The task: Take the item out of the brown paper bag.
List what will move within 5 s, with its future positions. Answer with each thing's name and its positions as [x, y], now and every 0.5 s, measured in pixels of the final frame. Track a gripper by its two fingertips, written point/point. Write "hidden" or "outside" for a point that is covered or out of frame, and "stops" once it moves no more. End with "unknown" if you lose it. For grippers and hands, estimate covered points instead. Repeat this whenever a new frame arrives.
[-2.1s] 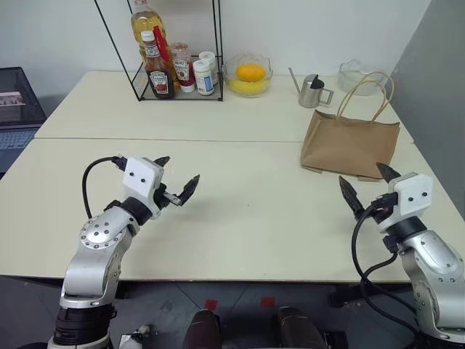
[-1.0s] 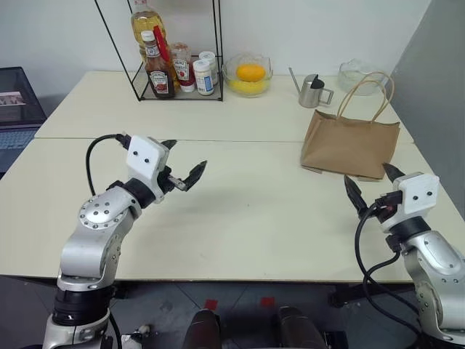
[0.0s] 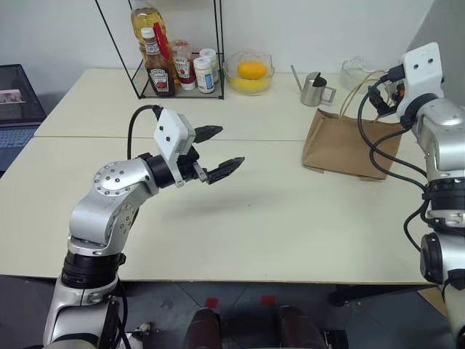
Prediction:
brown paper bag: [350, 142] [350, 142] [350, 141] [351, 141] [350, 138] [343, 130] [321, 123] [274, 120] [243, 125] [224, 134] [219, 135]
left gripper: [223, 128]/[245, 157] [227, 129]/[248, 160] [229, 128]/[249, 159] [230, 127]/[250, 158] [228, 128]/[248, 159] [214, 135]/[236, 164] [194, 145]/[215, 172] [174, 154]/[197, 179] [157, 161]/[181, 183] [149, 162]/[175, 183] [152, 159]/[177, 180]
right gripper: [368, 87]/[397, 85] [367, 84]/[395, 80] [372, 87]/[392, 84] [380, 90]/[390, 87] [379, 87]/[383, 84] [357, 73]/[361, 71] [329, 62]/[333, 60] [279, 58]/[283, 55] [237, 62]/[240, 60] [218, 69]/[221, 67] [215, 72]/[219, 70]

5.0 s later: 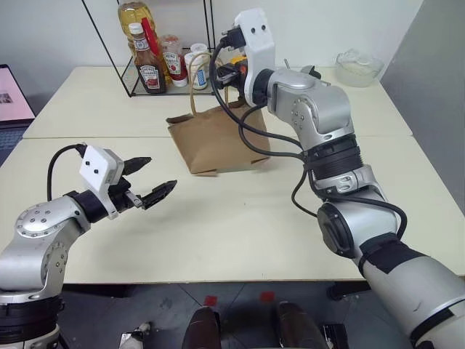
brown paper bag: [219, 135] [226, 136] [229, 138] [232, 140] [232, 140] [231, 140] [233, 139] [234, 138] [238, 138] [238, 138] [237, 142]
left gripper: [152, 159]/[177, 180] [154, 158]/[179, 180] [156, 158]/[180, 180] [159, 157]/[182, 179] [159, 157]/[181, 181] [145, 162]/[166, 190] [151, 149]/[166, 169] [156, 136]/[165, 148] [173, 98]/[175, 101] [209, 98]/[210, 101] [215, 114]/[217, 117]
right gripper: [215, 72]/[219, 70] [221, 79]/[225, 76] [228, 84]/[232, 82] [234, 89]/[237, 87] [235, 93]/[239, 90] [233, 102]/[246, 91] [248, 144]/[263, 123] [263, 187]/[281, 156] [258, 194]/[281, 164] [261, 192]/[287, 165] [272, 196]/[297, 169]

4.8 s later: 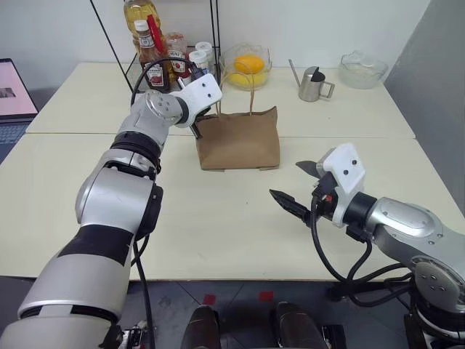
brown paper bag: [238, 138] [237, 148] [235, 165] [237, 174] [240, 184] stops
left gripper: [215, 104]/[217, 107] [216, 129]/[217, 132] [211, 159]/[211, 163] [216, 181]/[211, 191] [221, 202]/[211, 220] [229, 217]/[216, 235] [235, 214]/[223, 232] [231, 204]/[219, 219] [235, 209]/[224, 224] [242, 220]/[232, 234] [246, 212]/[243, 214]
right gripper: [269, 190]/[295, 164] [278, 206]/[301, 177] [280, 215]/[300, 182] [277, 220]/[296, 185] [275, 225]/[291, 188] [276, 227]/[292, 190] [278, 228]/[294, 191] [278, 229]/[294, 191] [278, 228]/[294, 191] [280, 229]/[296, 193] [279, 249]/[286, 206]

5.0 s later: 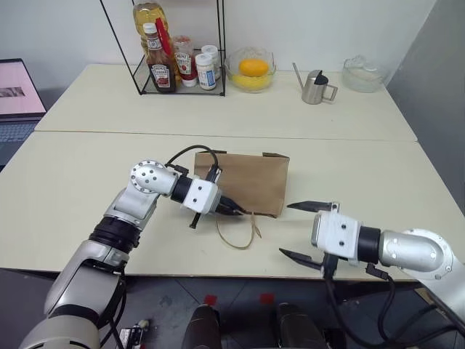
brown paper bag: [240, 185] [241, 184] [241, 183] [243, 181] [247, 178] [250, 175] [248, 175] [246, 175] [248, 176] [248, 174] [246, 172]
left gripper: [246, 212]/[243, 214] [247, 206]/[246, 209] [249, 200]/[248, 203] [249, 185]/[248, 188] [248, 162]/[247, 165] [247, 140]/[246, 142] [250, 123]/[249, 125] [251, 106]/[251, 109] [253, 101]/[252, 105] [259, 102]/[258, 105] [262, 103]/[262, 107]
right gripper: [279, 249]/[286, 206] [262, 249]/[263, 213] [245, 249]/[240, 220] [240, 245]/[236, 228] [239, 242]/[238, 232] [239, 239]/[239, 236] [240, 241]/[240, 238] [242, 243]/[242, 240] [254, 244]/[254, 241] [252, 246]/[250, 217] [238, 196]/[242, 161]

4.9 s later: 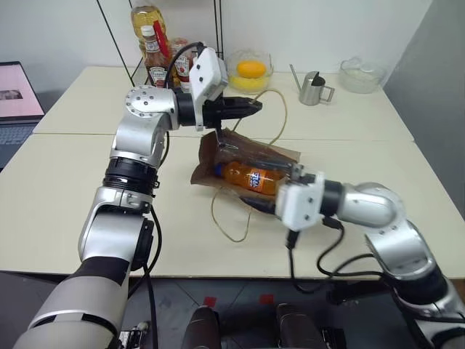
orange soda bottle with blue cap: [251, 177] [251, 177] [251, 177] [251, 178] [251, 178] [251, 178] [251, 182] [235, 171] [229, 164] [245, 146] [303, 122]
right gripper: [239, 197]/[243, 161] [231, 192]/[235, 160] [227, 189]/[232, 158] [231, 188]/[237, 160] [237, 188]/[242, 164] [238, 189]/[242, 165] [244, 194]/[248, 168] [229, 186]/[235, 154] [221, 182]/[229, 146] [240, 169]/[250, 124] [293, 145]/[313, 99]

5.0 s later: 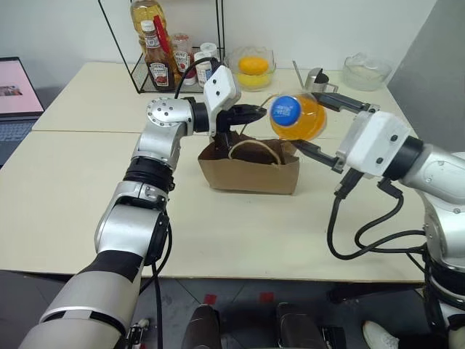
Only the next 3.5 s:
brown paper bag: [250, 164] [251, 163] [252, 163] [252, 162] [252, 157] [252, 154] stops
orange soda bottle with blue cap: [299, 117] [361, 186] [362, 193] stops
left gripper: [267, 110]/[266, 113] [268, 108]/[267, 111] [269, 107]/[268, 110] [266, 105]/[266, 108] [256, 94]/[262, 109] [226, 104]/[242, 125] [185, 133]/[208, 151] [152, 156]/[182, 172]
right gripper: [289, 141]/[310, 94] [352, 201]/[355, 173] [353, 209]/[355, 179] [330, 188]/[343, 150] [314, 174]/[337, 132] [314, 181]/[340, 144] [313, 190]/[344, 161] [312, 197]/[348, 174]

